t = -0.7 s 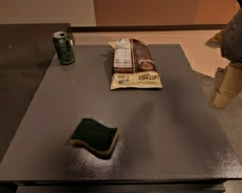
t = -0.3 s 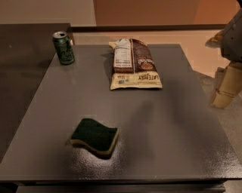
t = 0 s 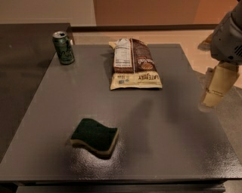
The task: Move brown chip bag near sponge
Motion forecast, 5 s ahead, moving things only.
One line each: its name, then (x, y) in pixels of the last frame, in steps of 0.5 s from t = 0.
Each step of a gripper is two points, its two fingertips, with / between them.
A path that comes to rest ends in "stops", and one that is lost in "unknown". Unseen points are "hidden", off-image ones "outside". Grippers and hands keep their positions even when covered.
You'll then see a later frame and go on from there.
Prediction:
brown chip bag: (134, 65) (134, 65) (134, 65) (134, 65) (134, 65) (134, 65) (134, 65) (134, 65) (135, 65) (138, 67) (138, 73)
robot gripper: (205, 109)/(199, 47) (180, 98)/(187, 47) (163, 91)/(176, 47) (150, 84)/(166, 47) (137, 78)/(155, 47) (130, 78)/(151, 49) (129, 77)/(154, 55) (131, 77)/(154, 61) (135, 78)/(153, 66) (145, 75)/(151, 69) (147, 75)/(149, 70)

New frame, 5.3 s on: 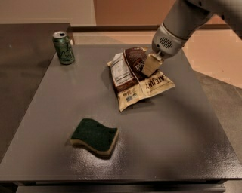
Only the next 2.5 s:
brown chip bag: (137, 77) (134, 89) (131, 99) (129, 106) stops
robot gripper: (146, 75)/(148, 70) (144, 84)/(146, 78) (143, 93)/(145, 86) (143, 99)/(143, 92) (141, 97)/(142, 90) (143, 107)/(140, 77)

